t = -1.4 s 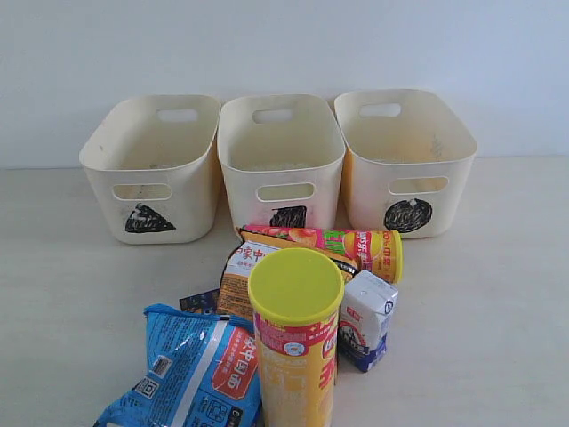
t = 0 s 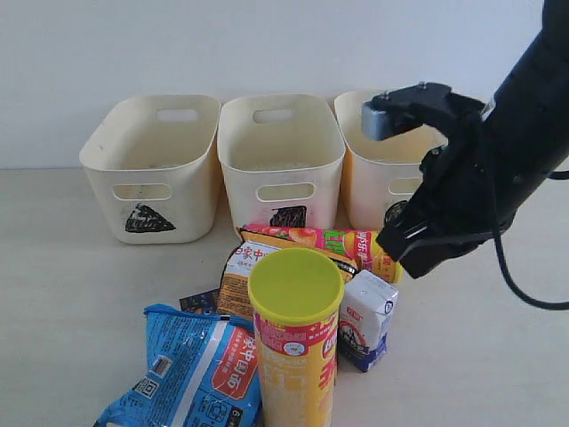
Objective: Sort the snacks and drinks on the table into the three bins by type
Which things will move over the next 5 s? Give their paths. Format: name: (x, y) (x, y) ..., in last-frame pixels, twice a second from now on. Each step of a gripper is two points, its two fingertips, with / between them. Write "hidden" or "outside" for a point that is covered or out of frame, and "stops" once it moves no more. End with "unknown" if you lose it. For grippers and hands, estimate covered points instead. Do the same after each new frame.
white and blue milk carton: (365, 321) (365, 321) (365, 321) (374, 282) (351, 177) (313, 110) (295, 135) (287, 175) (270, 174) stops
robot's right gripper: (411, 263)/(411, 263) (374, 296)/(419, 271) (350, 314)/(394, 293) (359, 296)/(387, 282) (348, 138)/(380, 125) (308, 65)/(342, 58) (285, 116)/(313, 111) (275, 134)/(316, 127) (298, 108)/(318, 102) (361, 147)/(361, 147) (433, 307)/(433, 307)

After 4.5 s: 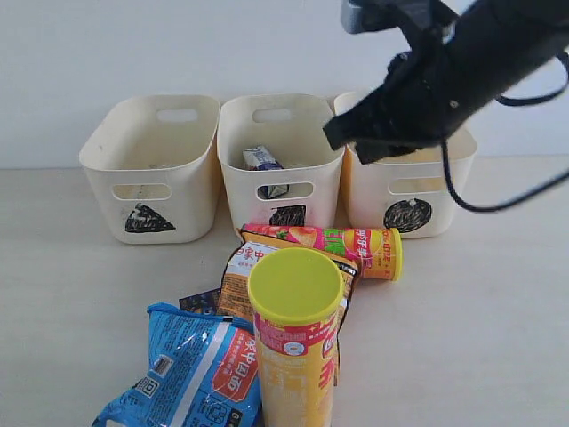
yellow chip can: (296, 349) (296, 349) (296, 349) (296, 348) (296, 347) (293, 346) (290, 264) (287, 127) (202, 59) (151, 43) (115, 83)
robot's right gripper: (361, 147)/(361, 147) (433, 307)/(433, 307) (377, 410)/(414, 366) (324, 377)/(409, 314) (277, 359)/(362, 302) (254, 368)/(326, 311) (257, 339)/(310, 298) (255, 146)/(326, 111) outside outside (85, 55)/(139, 46)

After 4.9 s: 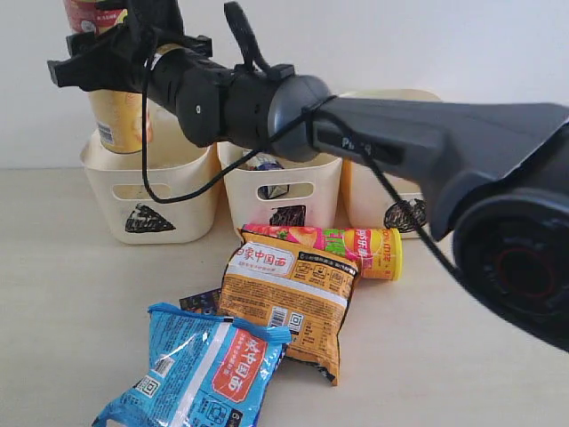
yellow chip can: (111, 73) (132, 121) (141, 128) (150, 135) (152, 140) (146, 144) (140, 149) (140, 154) (147, 153) stops
robot's right gripper: (80, 42)/(136, 34) (111, 104)/(158, 95) (104, 120)/(162, 110) (112, 106)/(118, 105) (124, 127)/(125, 127) (222, 140)/(223, 140) (368, 199)/(369, 199) (397, 283)/(398, 283) (410, 310)/(411, 310) (380, 321)/(381, 321) (383, 289)/(386, 294)

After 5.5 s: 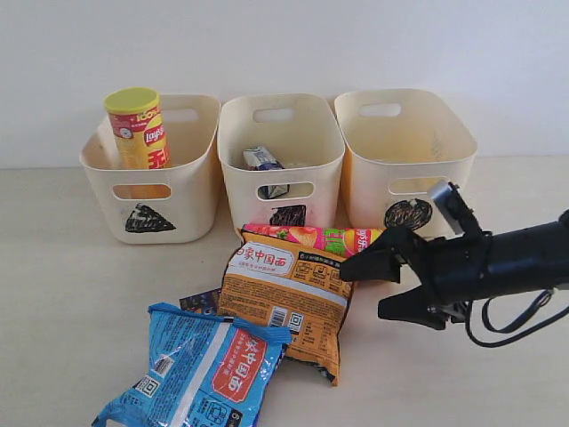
orange noodle packet: (284, 302) (285, 291) (286, 280) (299, 257) (356, 186) (460, 94) (454, 65) (426, 93) (415, 132) (415, 149) (415, 149)
robot's right gripper: (343, 270)/(377, 306) (297, 273)/(332, 300) (290, 281)/(317, 299) (296, 232)/(310, 242) (342, 170)/(356, 178) (475, 64)/(497, 75) (471, 22)/(493, 32) (430, 70)/(449, 80) (418, 89)/(452, 108) (435, 39)/(450, 46) (422, 90)/(422, 90)

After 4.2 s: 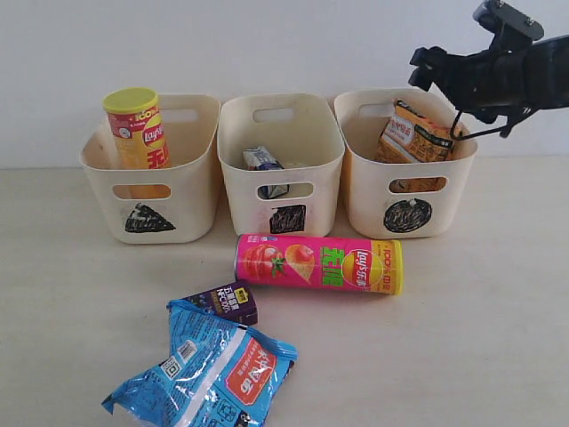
robot's right gripper: (416, 77)/(458, 100) (426, 27)/(426, 27) (434, 115)/(434, 115) (470, 155)/(470, 155) (456, 209)/(456, 209) (327, 307)/(327, 307) (328, 339)/(328, 339) (360, 323)/(375, 317) (306, 391)/(365, 379) (244, 352)/(296, 390) (226, 352)/(277, 390)

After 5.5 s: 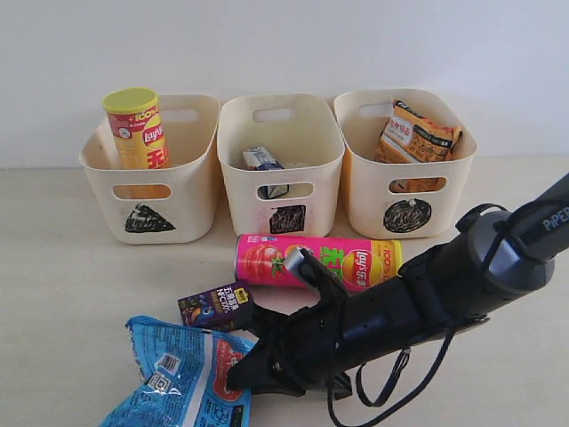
blue noodle packet: (184, 389) (205, 382) (229, 374) (230, 375) (236, 381) (250, 359) (336, 215) (421, 86) (426, 75) (400, 125) (384, 156)
robot's right gripper: (237, 382)/(242, 386) (255, 316)/(255, 316) (227, 319)/(294, 344) (193, 327)/(281, 314) (211, 379)/(286, 363) (235, 356)/(263, 348) (313, 196)/(341, 195) (425, 41)/(453, 43) (402, 67)/(424, 67) (379, 99)/(419, 99) (407, 62)/(414, 62)

